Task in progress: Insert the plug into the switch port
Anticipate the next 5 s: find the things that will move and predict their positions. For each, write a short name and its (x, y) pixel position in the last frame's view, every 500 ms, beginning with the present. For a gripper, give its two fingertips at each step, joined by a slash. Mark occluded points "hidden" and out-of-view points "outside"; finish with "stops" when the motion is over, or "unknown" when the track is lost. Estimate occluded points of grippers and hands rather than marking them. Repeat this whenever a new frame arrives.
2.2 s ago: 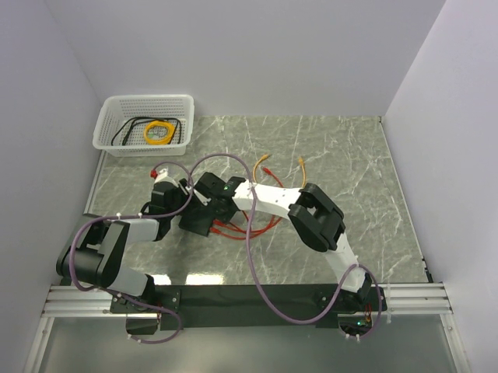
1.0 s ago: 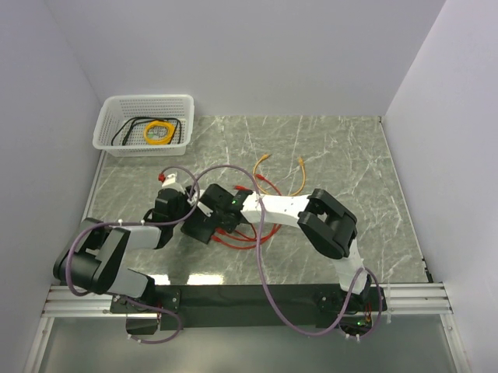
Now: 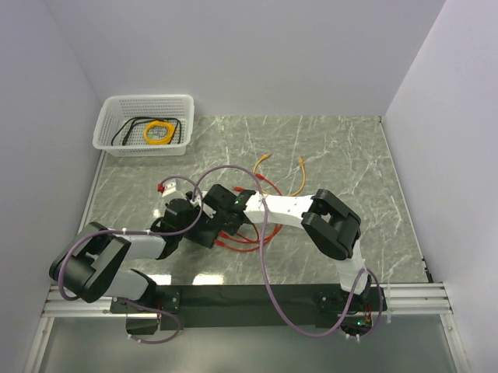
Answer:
black network switch: (206, 227) (208, 230) (209, 233) (212, 235) (216, 237) stops
short yellow network cable: (279, 176) (279, 176) (279, 176) (279, 176) (279, 176) (279, 176) (279, 176) (279, 176) (281, 175) (266, 173) (244, 178)
red network cable: (239, 226) (243, 229) (246, 230) (250, 231) (253, 234) (248, 246) (245, 252) (245, 254) (244, 256) stops
red network cable: (253, 216) (255, 218) (256, 219) (258, 221) stops
robot's left gripper: (197, 210)/(209, 205) (198, 216)/(211, 211) (198, 219)/(216, 214) (202, 225)/(221, 220) (198, 220)/(219, 214) (190, 215)/(211, 208) (190, 214)/(211, 207) (190, 214)/(211, 208) (191, 214)/(211, 208) (190, 213)/(210, 207) (189, 201)/(205, 197)
robot's right gripper: (227, 231)/(228, 230) (228, 234)/(229, 232) (230, 235)/(231, 233) (220, 223)/(226, 216) (224, 205)/(231, 200) (250, 167)/(263, 164) (252, 163)/(265, 162) (251, 164)/(264, 163) (258, 164)/(259, 164) (238, 172)/(238, 172) (224, 184)/(224, 184)

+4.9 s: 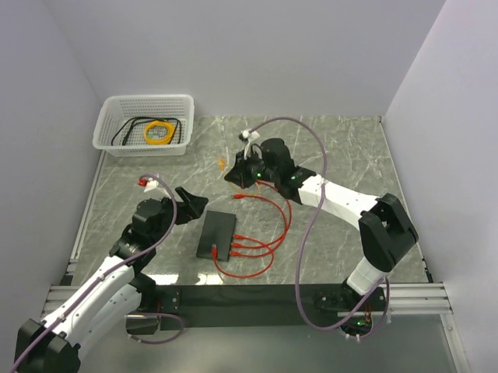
short yellow network cable: (245, 177) (238, 187) (231, 196) (226, 201) (224, 203) (224, 202) (222, 200) stops
robot's left gripper: (189, 203)/(206, 198) (190, 192)/(203, 187) (189, 184)/(200, 180) (188, 183)/(197, 180) (200, 185)/(205, 183) (205, 184)/(205, 184) (201, 188)/(202, 187) (200, 191)/(201, 190) stops
robot's right gripper: (225, 178)/(225, 178) (219, 193)/(219, 193) (216, 202)/(216, 202) (215, 208)/(215, 208) (215, 208)/(215, 208) (215, 207)/(215, 207) (215, 203)/(219, 196) (202, 207)/(207, 198) (203, 207)/(208, 199) (203, 206)/(206, 202) (203, 204)/(204, 203)

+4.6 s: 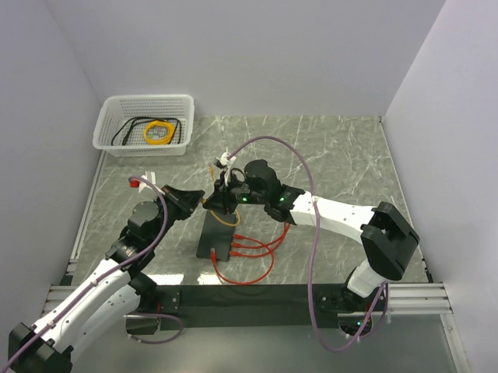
short yellow network cable: (221, 200) (221, 196) (242, 171) (258, 180) (266, 201) (268, 214) (267, 218) (265, 220) (263, 221) stops
red network cable: (244, 261) (244, 261) (244, 261) (244, 261) (244, 261) (244, 262) (241, 264) (238, 266) (237, 268) (235, 270) (232, 272)
robot's left gripper: (201, 191)/(202, 190) (196, 193)/(204, 188) (192, 198)/(204, 190) (191, 205)/(203, 197) (190, 213)/(205, 203) (196, 215)/(209, 207) (202, 218)/(214, 211) stops
robot's right gripper: (203, 206)/(205, 203) (206, 201)/(207, 200) (228, 151)/(230, 149) (243, 195)/(244, 193) (246, 218)/(248, 217) (247, 229)/(249, 228) (242, 234)/(243, 232) (240, 236)/(241, 234) (241, 238)/(243, 237) (239, 239)/(240, 238) (237, 241)/(238, 240)

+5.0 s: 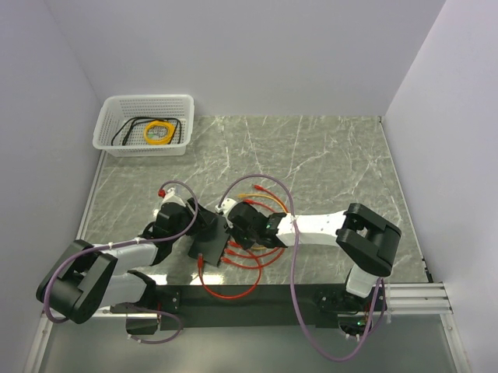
black network switch: (209, 240) (207, 240) (205, 240) (205, 240) (204, 239) (205, 237) (210, 234) (218, 230) (223, 230) (227, 231) (228, 235)
short yellow network cable: (260, 222) (258, 222) (258, 222) (257, 222) (256, 219) (255, 219) (257, 216) (260, 213) (264, 214) (269, 216) (269, 214)
red network cable: (232, 272) (228, 273) (227, 274) (227, 274) (228, 271) (227, 272) (231, 268) (239, 264) (240, 266) (238, 270) (248, 271)
red network cable: (263, 227) (262, 228) (261, 229) (261, 228) (259, 225) (258, 225) (261, 222) (266, 218) (269, 220) (273, 225) (278, 225)
red network cable: (258, 228) (257, 230) (256, 231) (256, 230) (255, 226) (253, 227) (256, 223) (262, 219) (266, 221) (271, 226) (276, 226)
robot's left gripper: (204, 220)/(215, 214) (204, 220)/(214, 215) (200, 221)/(210, 217) (200, 222)/(211, 218) (198, 222)/(208, 218) (197, 221)/(207, 217) (202, 216)/(212, 213) (209, 212)/(219, 210) (223, 209)/(234, 210) (225, 208)/(237, 210) (221, 218)/(240, 221)
robot's right gripper: (237, 241)/(238, 240) (235, 241)/(236, 240) (233, 240)/(234, 239) (232, 240)/(233, 239) (230, 236)/(231, 235) (229, 239)/(230, 238) (233, 235)/(234, 233) (240, 229)/(241, 228) (246, 232)/(247, 231) (247, 233)/(248, 232) (236, 222)/(245, 213)

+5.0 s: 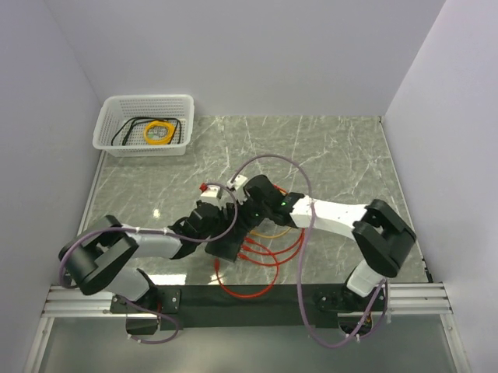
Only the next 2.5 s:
robot's left gripper: (221, 217)/(240, 220) (207, 208)/(229, 208) (165, 196)/(190, 187) (129, 208)/(152, 192) (120, 192)/(142, 176) (136, 180)/(161, 173)
robot's right gripper: (237, 225)/(245, 216) (235, 206)/(246, 196) (253, 213)/(263, 203) (257, 220)/(267, 210) (256, 224)/(265, 214) (253, 228)/(262, 219)

